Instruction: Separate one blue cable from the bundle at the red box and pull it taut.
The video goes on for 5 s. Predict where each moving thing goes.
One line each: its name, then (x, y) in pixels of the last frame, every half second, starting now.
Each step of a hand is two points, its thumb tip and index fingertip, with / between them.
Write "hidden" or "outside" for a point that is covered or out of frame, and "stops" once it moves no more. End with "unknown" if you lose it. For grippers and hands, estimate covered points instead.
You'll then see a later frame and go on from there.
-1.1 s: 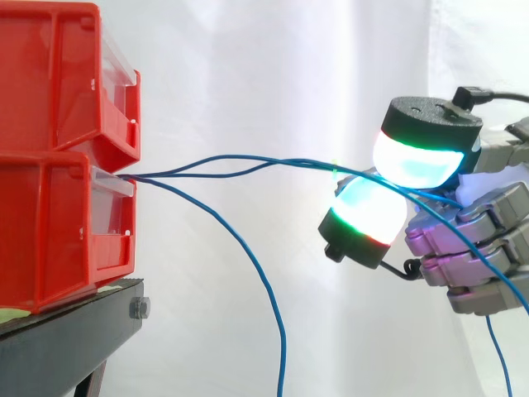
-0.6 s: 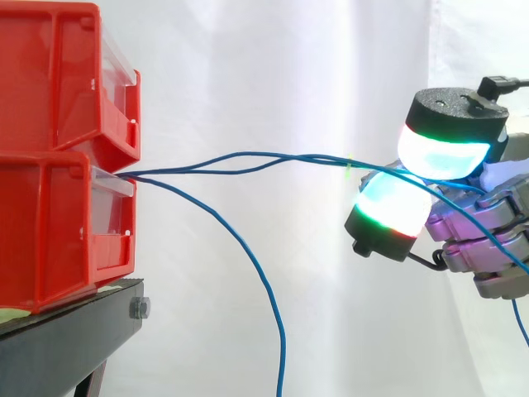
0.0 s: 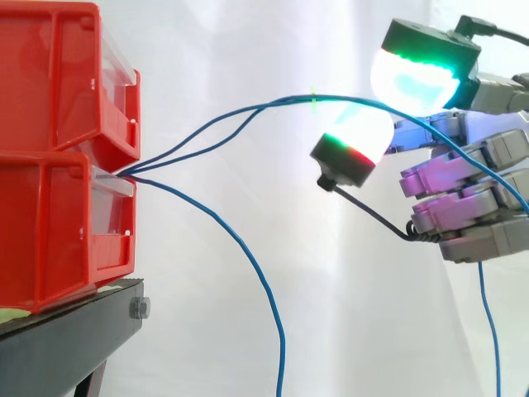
plain blue cable: (360, 102) (355, 95) (355, 91) (354, 90) (351, 92) (353, 89) (353, 87) (351, 88) (351, 95) (351, 108) (335, 125)
blue cable with yellow tag: (331, 98) (375, 104) (377, 120) (371, 133) (369, 136) (367, 135) (370, 128) (374, 124) (371, 128) (364, 137) (355, 156)
five-fingered robot hand: (369, 107)/(403, 108) (365, 99)/(404, 111) (367, 97)/(417, 126) (367, 96)/(415, 122) (364, 98)/(396, 93) (360, 96)/(390, 84) (359, 94)/(389, 92) (360, 94)/(389, 97) (359, 101)/(386, 105) (356, 113)/(384, 117) (371, 131)/(398, 133)

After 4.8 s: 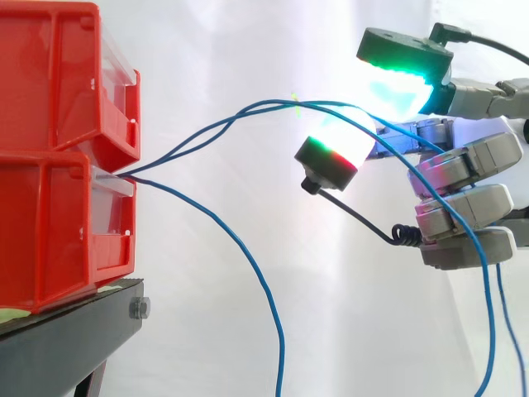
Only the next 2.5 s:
plain blue cable: (351, 106) (310, 154) (327, 152) (327, 143) stops
blue cable with yellow tag: (369, 133) (336, 191) (201, 261) stops
five-fingered robot hand: (355, 111)/(383, 115) (393, 162)/(422, 160) (474, 171)/(504, 169) (469, 164)/(499, 163) stops

